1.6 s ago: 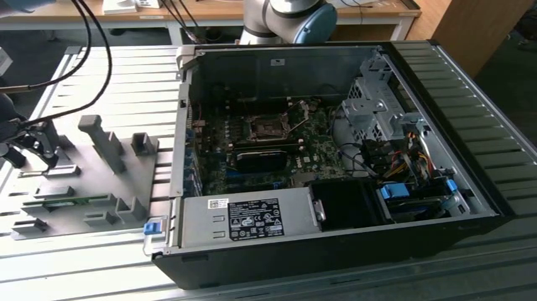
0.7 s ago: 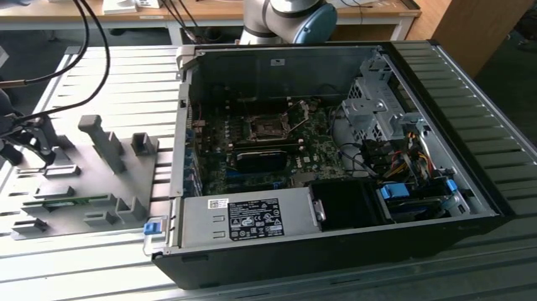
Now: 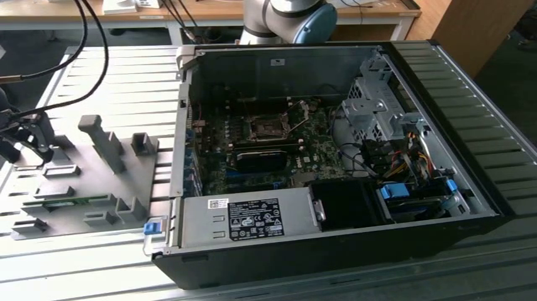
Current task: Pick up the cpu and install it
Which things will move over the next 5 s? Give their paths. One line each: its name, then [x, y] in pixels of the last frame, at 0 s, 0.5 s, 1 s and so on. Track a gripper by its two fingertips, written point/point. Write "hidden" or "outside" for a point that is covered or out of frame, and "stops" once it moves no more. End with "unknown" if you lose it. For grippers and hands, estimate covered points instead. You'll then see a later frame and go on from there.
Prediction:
square silver CPU: [30, 158] [29, 156] [27, 154] [24, 152] [22, 150] [20, 148] [18, 145] [15, 143] [13, 141] [11, 138] [9, 135]
gripper: [57, 167]/[30, 168] [56, 165]/[29, 166] [54, 163]/[27, 165] [53, 161]/[25, 163] [51, 160]/[23, 161] [50, 158]/[22, 159] [48, 156]/[20, 157] [46, 154]/[18, 155] [44, 151]/[15, 152] [42, 149]/[13, 150] [41, 147]/[11, 148]

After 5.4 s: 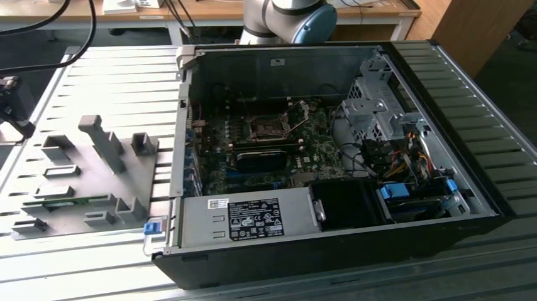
square silver CPU: [8, 133] [6, 131] [4, 128] [2, 125] [1, 123] [0, 120] [0, 119] [0, 117] hidden hidden hidden
gripper: [39, 145]/[10, 146] [38, 143]/[8, 144] [36, 141]/[6, 142] [34, 138]/[3, 140] [31, 135]/[1, 137] [29, 133]/outside [28, 132]/outside [26, 130]/outside [25, 128]/outside [23, 126]/outside [22, 123]/outside

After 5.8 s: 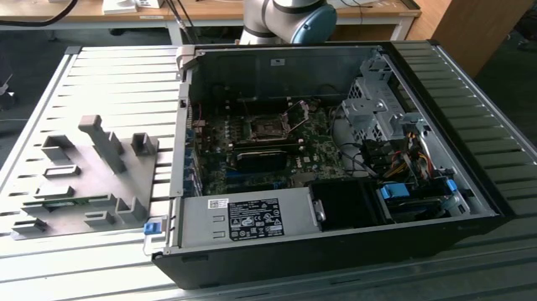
gripper: [19, 120]/outside [16, 117]/outside [14, 115]/outside [12, 112]/outside [10, 110]/outside [8, 108]/outside [7, 106]/outside [5, 105]/outside [3, 103]/outside [1, 100]/outside outside

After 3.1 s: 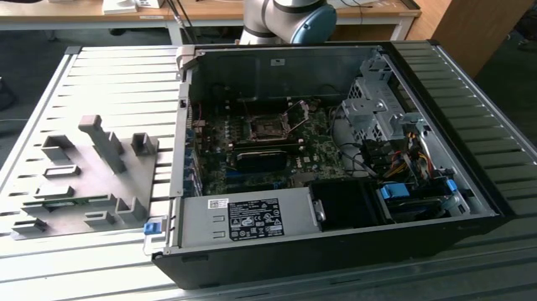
gripper: [6, 106]/outside [4, 104]/outside [2, 102]/outside [0, 100]/outside outside outside outside outside outside outside outside

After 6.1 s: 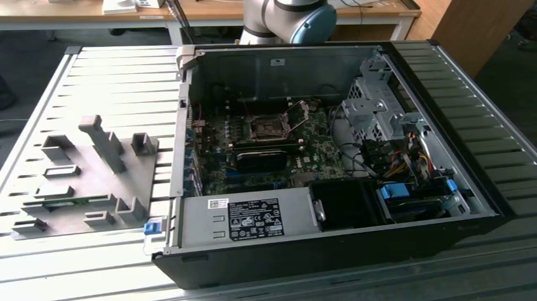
square silver CPU: hidden hidden hidden [2, 43] [12, 43] [24, 43] [37, 43] [50, 43] [62, 43] [70, 43] [79, 43]
gripper: outside outside [14, 65]/outside [33, 64]/outside [47, 63]/[10, 64] [58, 63]/[22, 63] [71, 62]/[35, 63] [81, 62]/[46, 62] [91, 61]/[55, 62] [100, 61]/[65, 61] [107, 60]/[73, 61]

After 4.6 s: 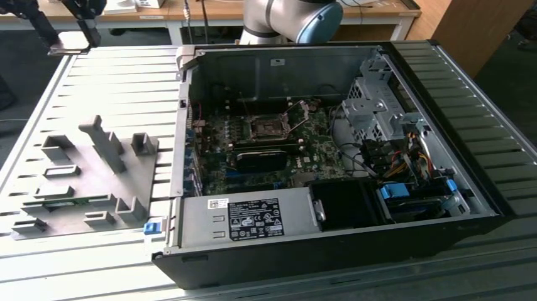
square silver CPU: [72, 43] [81, 43] [90, 43] [100, 43] [111, 44] [119, 44] [126, 44] [132, 45] [141, 46] [154, 47] [161, 47]
gripper: [101, 61]/[66, 61] [109, 60]/[75, 61] [117, 61]/[83, 61] [126, 61]/[92, 61] [135, 61]/[101, 61] [143, 61]/[110, 61] [151, 61]/[117, 61] [156, 61]/[123, 62] [163, 62]/[130, 62] [178, 62]/[146, 62] [183, 62]/[150, 63]

